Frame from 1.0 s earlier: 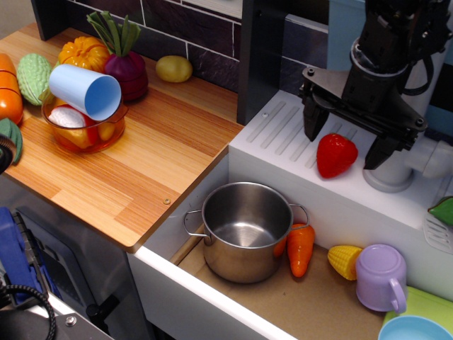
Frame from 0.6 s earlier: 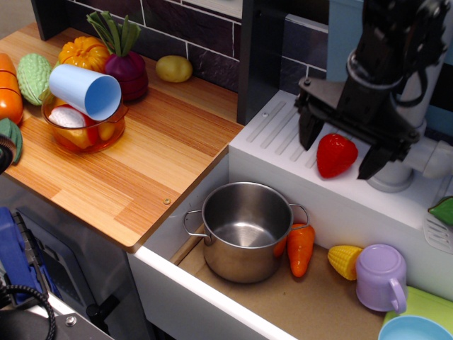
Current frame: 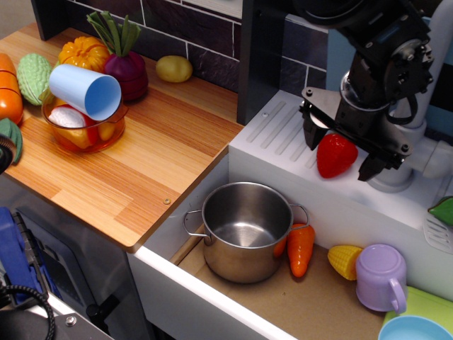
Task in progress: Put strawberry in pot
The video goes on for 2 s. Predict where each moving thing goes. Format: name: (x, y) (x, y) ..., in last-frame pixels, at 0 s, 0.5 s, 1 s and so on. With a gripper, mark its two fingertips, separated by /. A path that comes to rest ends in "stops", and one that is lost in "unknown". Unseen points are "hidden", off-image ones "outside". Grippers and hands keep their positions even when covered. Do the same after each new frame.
red strawberry: (335, 155) (335, 155) (335, 153) (307, 157) (255, 156)
black robot gripper: (311, 149)/(362, 181) (313, 152)/(360, 180) (311, 156)/(352, 177) (281, 157)/(321, 182) (231, 156)/(269, 183)

